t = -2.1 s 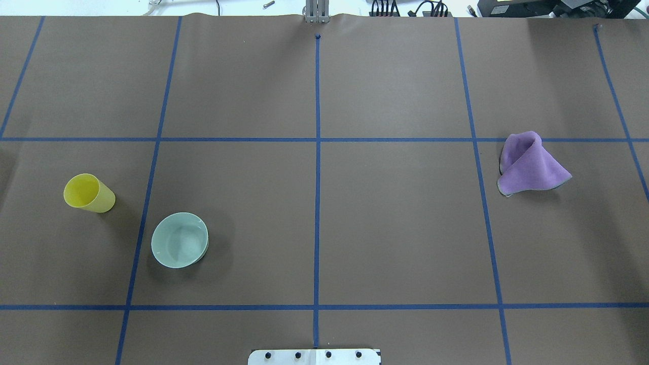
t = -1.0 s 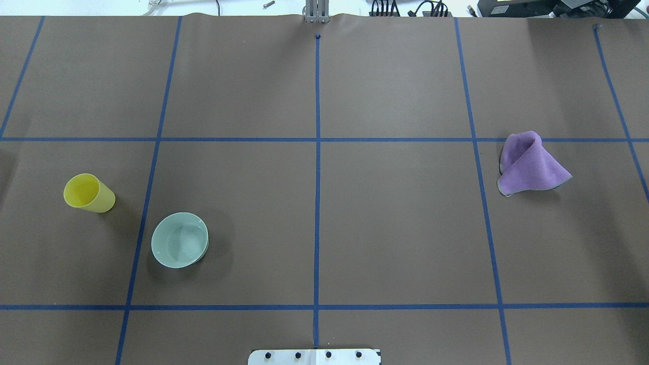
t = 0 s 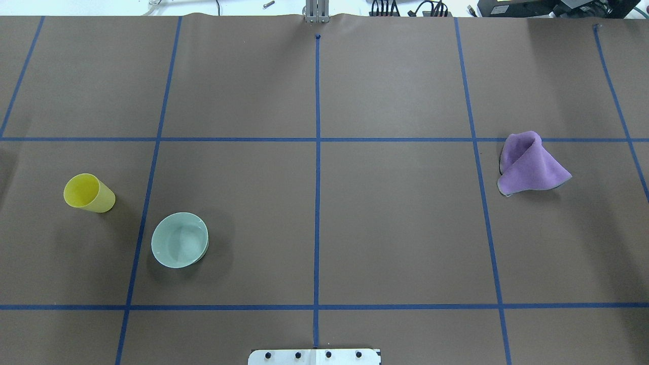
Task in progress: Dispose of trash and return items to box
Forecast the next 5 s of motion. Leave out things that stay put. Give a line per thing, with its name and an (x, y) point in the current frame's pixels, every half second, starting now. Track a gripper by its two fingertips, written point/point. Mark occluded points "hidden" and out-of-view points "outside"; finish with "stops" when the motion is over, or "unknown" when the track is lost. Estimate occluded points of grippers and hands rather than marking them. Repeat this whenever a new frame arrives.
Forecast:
yellow cup: (89, 194) (89, 194) (89, 194) (89, 194) (89, 194) (89, 194) (88, 189) (33, 160) hidden hidden hidden
robot's left gripper: outside outside/(14, 162) (12, 164)/(52, 166) (32, 175)/(71, 177) (44, 185)/(81, 187) (59, 190)/(78, 191) (70, 188)/(71, 188) outside outside outside outside
robot's right gripper: outside outside outside outside outside outside outside outside outside (627, 194)/outside (607, 187)/(641, 184)

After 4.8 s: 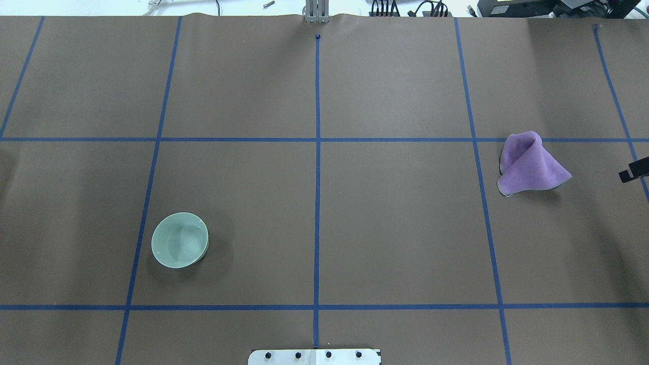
purple cloth: (530, 166) (530, 166) (530, 166) (530, 166) (530, 166) (530, 166) (529, 166) (539, 153) (559, 133) hidden hidden
robot's left gripper: outside outside outside outside outside outside outside outside/(18, 139) (57, 200)/(86, 192) (90, 220)/(119, 211) (107, 233)/(136, 225)
robot's right gripper: (616, 192)/outside (597, 184)/(631, 182) (591, 184)/(626, 181) (587, 184)/(622, 182) (571, 180)/(605, 176) (532, 169)/(565, 166) (511, 160)/(538, 160) (519, 154)/(522, 155) (625, 141)/(626, 141) outside outside

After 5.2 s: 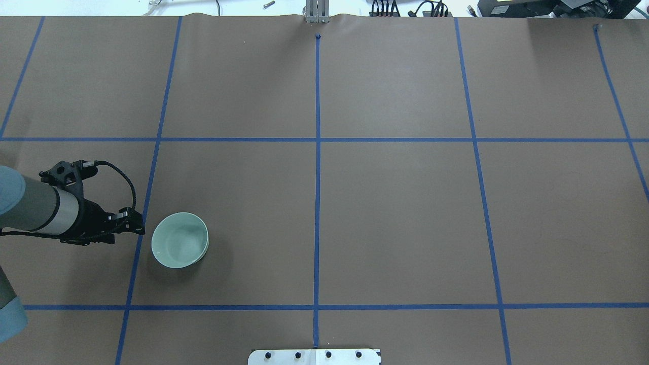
pale green bowl: (180, 240) (180, 240) (182, 237) (186, 234) (145, 185) hidden hidden hidden hidden hidden hidden
robot's left gripper: (114, 238)/(143, 231) (136, 246)/(163, 239) (151, 250)/(169, 245) (160, 241)/(161, 240) (67, 168)/(67, 168) outside outside outside outside outside outside

